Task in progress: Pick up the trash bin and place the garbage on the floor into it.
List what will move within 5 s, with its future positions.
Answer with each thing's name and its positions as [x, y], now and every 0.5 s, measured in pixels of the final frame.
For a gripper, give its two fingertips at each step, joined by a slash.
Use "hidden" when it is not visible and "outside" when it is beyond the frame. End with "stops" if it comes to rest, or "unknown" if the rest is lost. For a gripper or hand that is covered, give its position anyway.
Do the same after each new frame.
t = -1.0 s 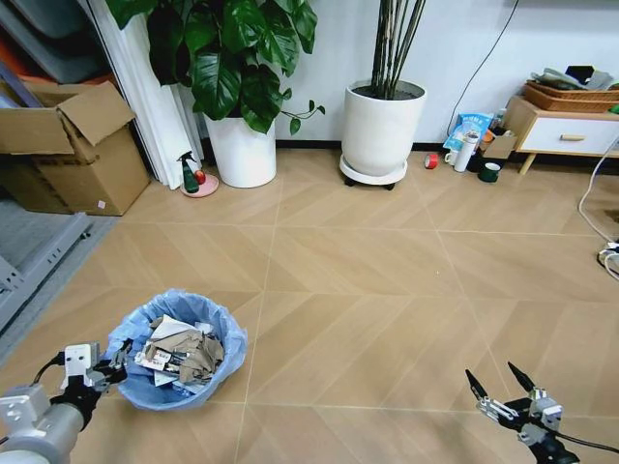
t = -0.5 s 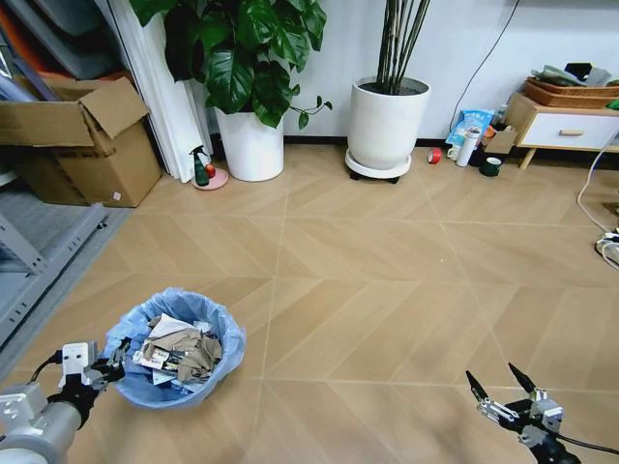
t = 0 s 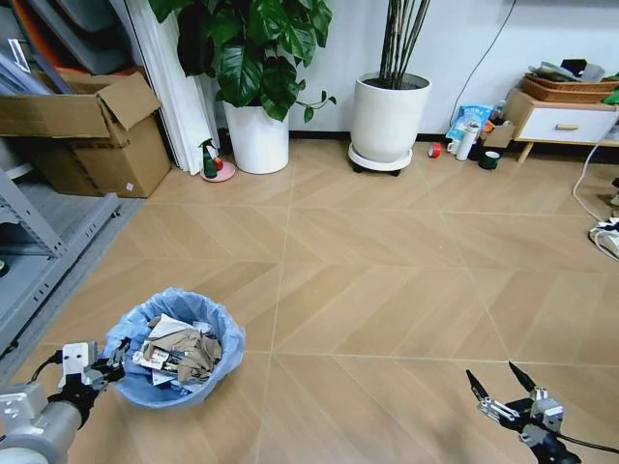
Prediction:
trash bin with blue liner: [175, 348] [177, 350] [176, 349] [181, 345] [187, 340] [192, 336] [195, 339] stops
robot's left gripper: [129, 338]/[130, 338] [129, 338]/[130, 338] [130, 339]/[131, 339] [131, 340]/[131, 340] [135, 343]/[136, 343] [150, 323]/[151, 323] [157, 332]/[157, 332] [160, 326]/[166, 325] [131, 322]/[158, 318] [123, 313]/[162, 309] [138, 307]/[177, 303]
robot's right gripper: [506, 366]/[471, 374] [506, 365]/[471, 373] [507, 367]/[471, 376] [508, 367]/[472, 376] [509, 368]/[473, 378] [516, 370]/[479, 379] [520, 378]/[483, 387] [527, 374]/[488, 381] [529, 360]/[489, 365] [502, 319]/[465, 324] [445, 299]/[413, 305]

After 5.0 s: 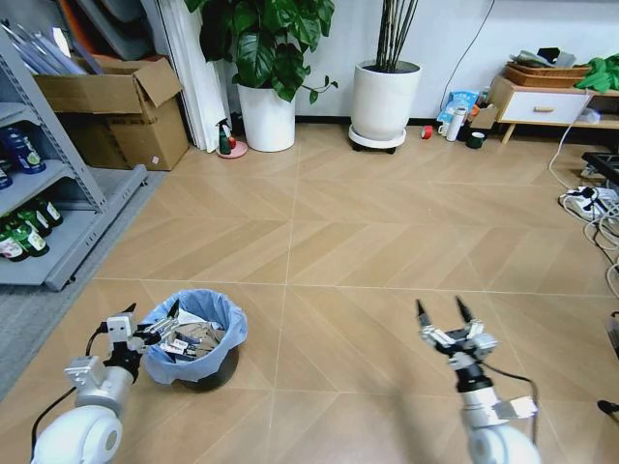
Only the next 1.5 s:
robot's right gripper: [445, 299]/[413, 305] [422, 307]/[390, 314] stops

